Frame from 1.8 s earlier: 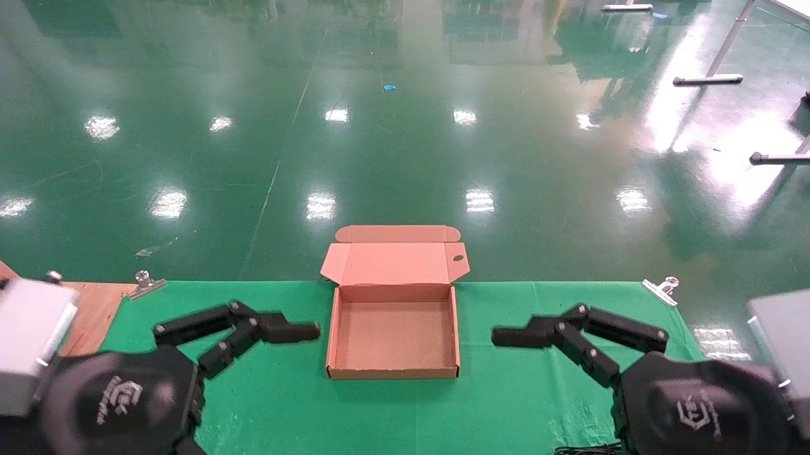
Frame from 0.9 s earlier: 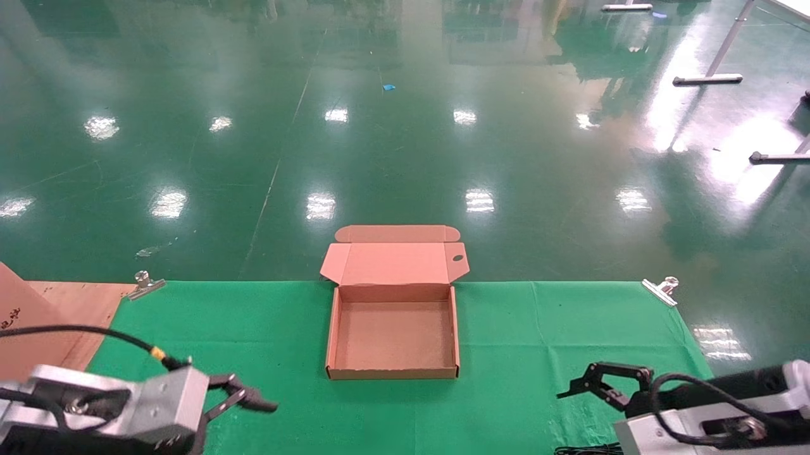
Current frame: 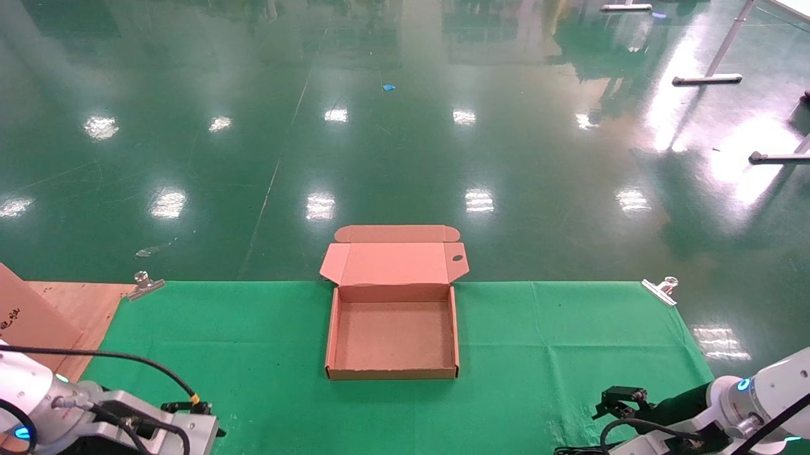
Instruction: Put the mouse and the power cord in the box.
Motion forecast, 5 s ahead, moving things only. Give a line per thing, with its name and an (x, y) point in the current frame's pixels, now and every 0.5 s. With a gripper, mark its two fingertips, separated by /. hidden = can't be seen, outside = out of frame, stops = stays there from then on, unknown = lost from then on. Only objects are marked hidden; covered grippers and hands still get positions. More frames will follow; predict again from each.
black bundled power cord: hidden hidden hidden hidden hidden hidden hidden (285, 318) (311, 280) (356, 215) (390, 228)
black wired mouse: (591, 451) (591, 451) (591, 451) (591, 451) (591, 451) (585, 441) (557, 391) (528, 340) (504, 289) (483, 238) (493, 232)
robot's left gripper: outside/(217, 448) outside outside/(211, 449) outside/(202, 449) outside outside outside/(204, 449) (236, 366)/(239, 356) (304, 242)/(307, 231) (339, 203)/(343, 192) (372, 191)/(374, 181)
robot's right gripper: outside/(607, 437) outside/(607, 438) outside/(599, 431) outside/(595, 429) outside/(595, 439) outside/(601, 450) (599, 439)/(596, 434) (560, 350)/(558, 346) (491, 242)/(489, 238) (475, 204)/(473, 200) (493, 202)/(492, 198)

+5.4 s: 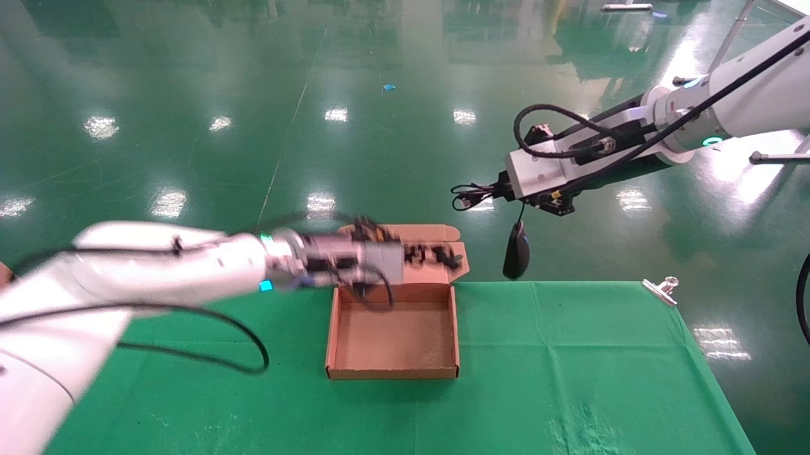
black bundled power cord: (415, 254) (404, 326) (400, 332) (402, 336) (405, 339) stops
black wired mouse: (508, 236) (500, 242) (505, 260) (492, 261) (480, 262) (453, 271) (437, 291) (428, 310) (425, 320) stops
robot's left gripper: (393, 262)/(394, 252) (385, 324)/(387, 316) (385, 332)/(387, 323) (386, 335)/(389, 323) (380, 324)/(384, 299) (336, 313)/(339, 265) (272, 307)/(272, 252) (258, 304)/(256, 251) stops
robot's right gripper: (498, 205)/(497, 201) (501, 214)/(500, 210) (505, 225)/(504, 221) (501, 229)/(500, 225) (483, 230)/(481, 226) (447, 248)/(446, 244) (422, 276)/(420, 272) (412, 280)/(411, 276) (403, 300)/(402, 297) (405, 304)/(400, 294) (410, 311)/(399, 285)

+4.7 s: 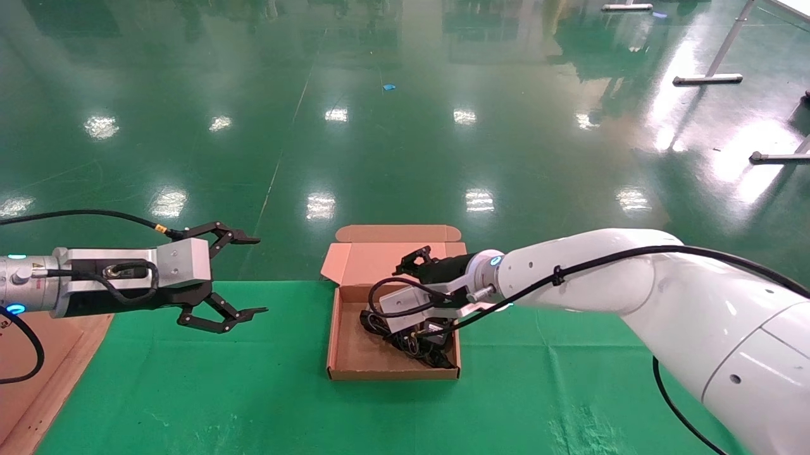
robot's left gripper: (258, 304)/(255, 251) (259, 304)/(256, 251) (272, 305)/(267, 251) (299, 308)/(288, 250) (311, 322)/(298, 256) (309, 371)/(301, 286) outside/(305, 343) outside/(304, 343) outside/(303, 339) stops
robot's right gripper: (407, 306)/(400, 290) (413, 314)/(399, 281) (411, 337)/(398, 292) (394, 376)/(396, 320) (397, 390)/(410, 326) (436, 412)/(449, 330) outside/(499, 364) outside/(501, 365) outside/(498, 362) stops

